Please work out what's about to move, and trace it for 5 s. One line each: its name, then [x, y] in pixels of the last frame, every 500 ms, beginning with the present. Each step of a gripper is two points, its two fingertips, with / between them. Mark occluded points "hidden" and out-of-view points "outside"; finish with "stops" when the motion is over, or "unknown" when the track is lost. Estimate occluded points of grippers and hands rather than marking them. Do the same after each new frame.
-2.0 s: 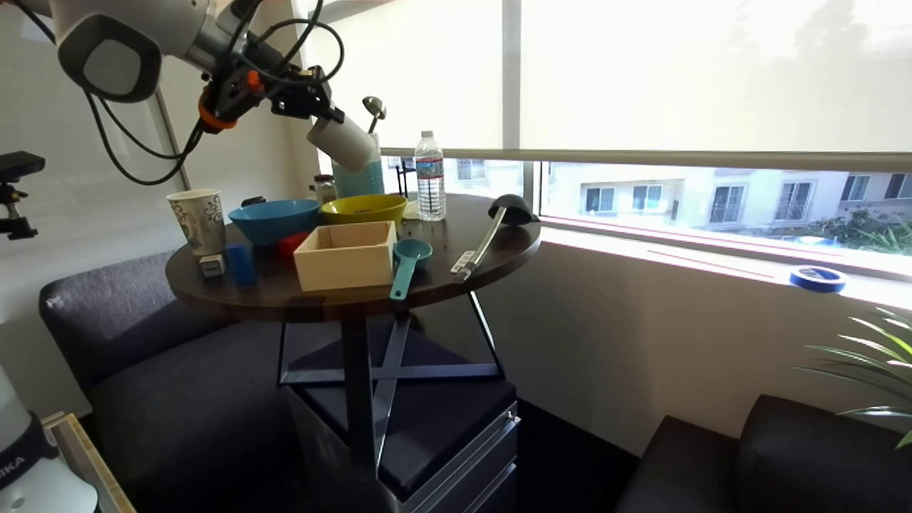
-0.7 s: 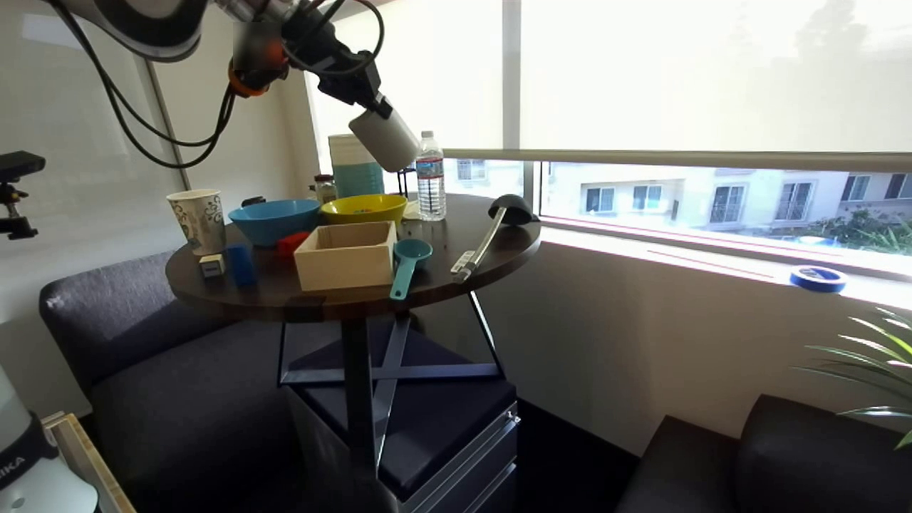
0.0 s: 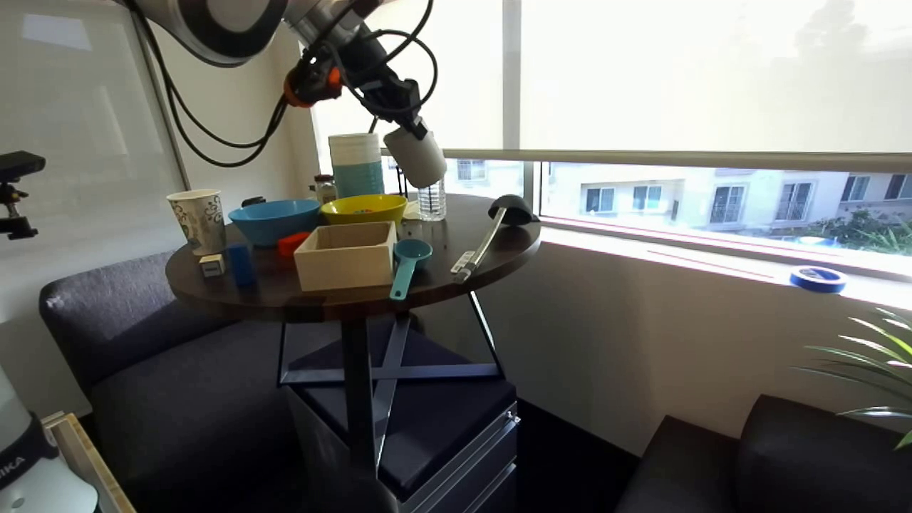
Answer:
white mug: [416, 155] [434, 165] [440, 185] [445, 209] [445, 217] stops
gripper: [421, 137]/[420, 137] [442, 147]/[441, 147] [448, 168]/[447, 168] [452, 195]/[451, 194] [459, 202]/[454, 200] [471, 167]/[451, 162] [427, 152]/[395, 140] [377, 169]/[337, 153] [354, 173]/[311, 159] [273, 178]/[224, 164] [232, 195]/[177, 181]

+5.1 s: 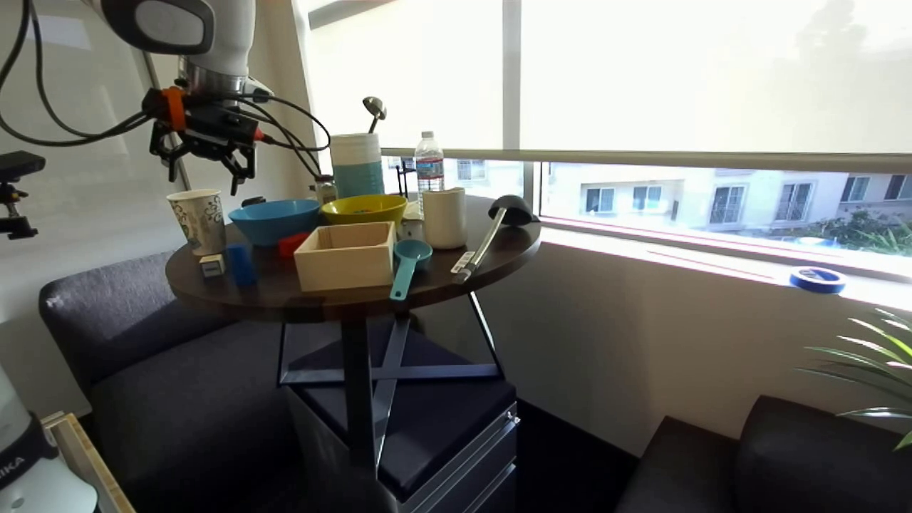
patterned paper cup: [200, 222] [200, 222] [200, 222] [199, 220] [201, 211] [201, 186] [220, 178] [239, 169] [253, 161] [250, 154] [250, 151]
gripper: [232, 194]/[177, 181] [246, 196]/[193, 189] [242, 205]/[201, 201] [232, 209]/[219, 208] [226, 199]/[224, 199] [220, 166]/[218, 165] [234, 139]/[232, 139] [265, 140]/[263, 141] [268, 142]/[267, 142] [262, 135]/[260, 136] [257, 129]/[256, 130]

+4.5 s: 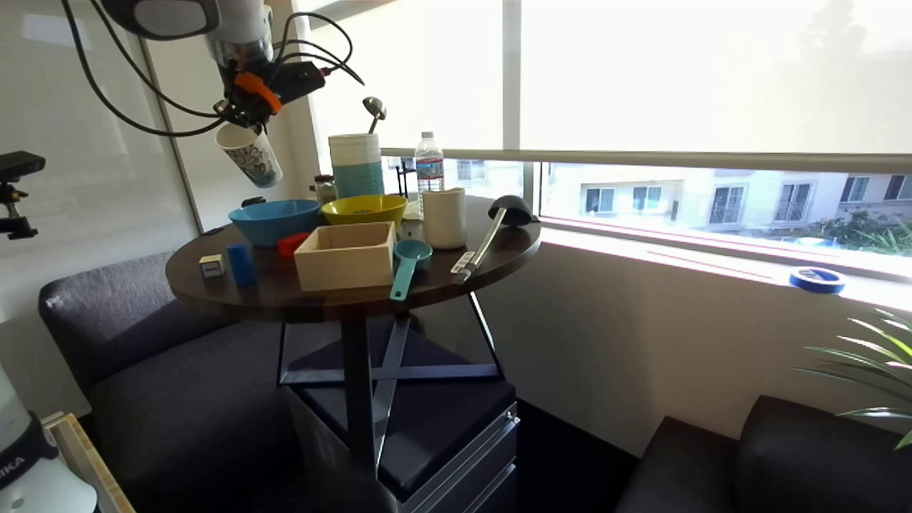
patterned paper cup: [249, 154] [250, 151] [249, 147] [239, 136] [224, 110] [221, 103] [214, 93] [203, 59] [218, 51] [226, 61] [226, 65]
gripper: [261, 135]/[260, 135] [257, 128]/[256, 129] [258, 129]/[256, 130] [249, 124]/[248, 125] [228, 95]/[227, 96] [226, 90]/[225, 92] [219, 79]/[218, 80] [209, 43]/[208, 45] [230, 36]/[229, 38] [235, 48]/[234, 49] [231, 51]/[230, 52]

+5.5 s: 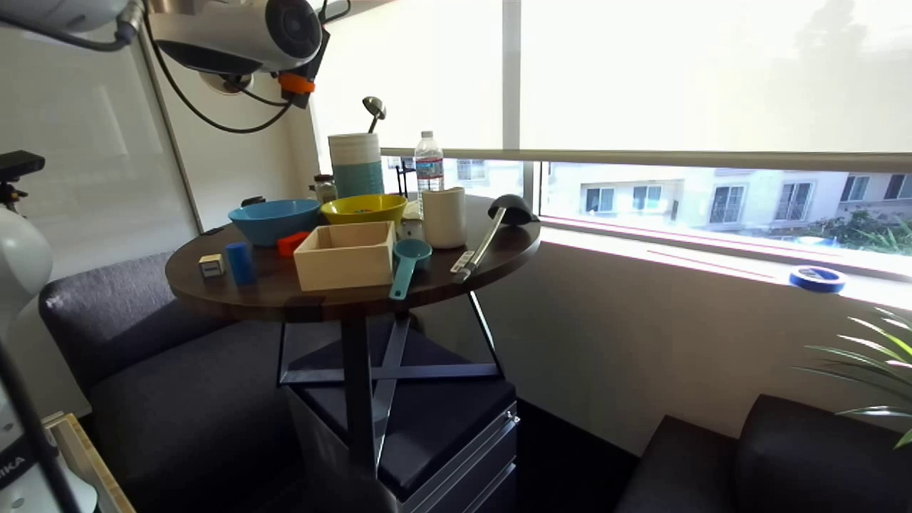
patterned paper cup: [227, 68] hidden hidden hidden hidden hidden hidden hidden hidden [180, 56] [176, 83]
gripper: [230, 53]/[230, 55] [233, 50]/[233, 51] [230, 33]/[230, 34] [224, 14]/[224, 15] [222, 15]/[222, 16] [222, 15]/[222, 16] [213, 13]/[213, 14] outside [179, 7]/[178, 8] [181, 28]/[180, 29] [189, 60]/[188, 61]

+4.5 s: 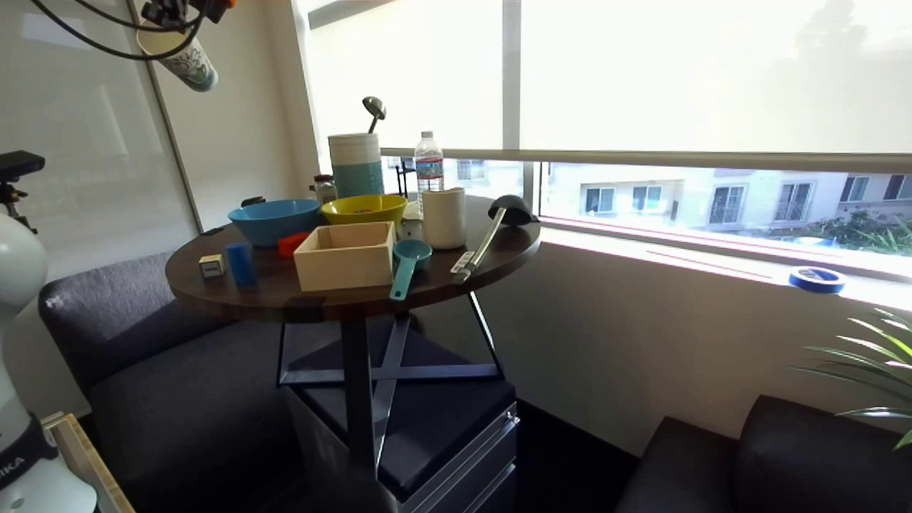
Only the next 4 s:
patterned paper cup: [180, 56] [175, 85] [171, 115] [162, 130] [160, 175] [172, 194] [184, 212] [188, 228] [190, 232]
gripper: [182, 30]/[181, 31] [190, 62]/[188, 63] [188, 92]/[186, 92] [178, 109]/[177, 109] [180, 153]/[179, 153] [214, 176]/[212, 176] [211, 190]/[209, 191] [210, 208]/[205, 208] [224, 184]/[191, 189]

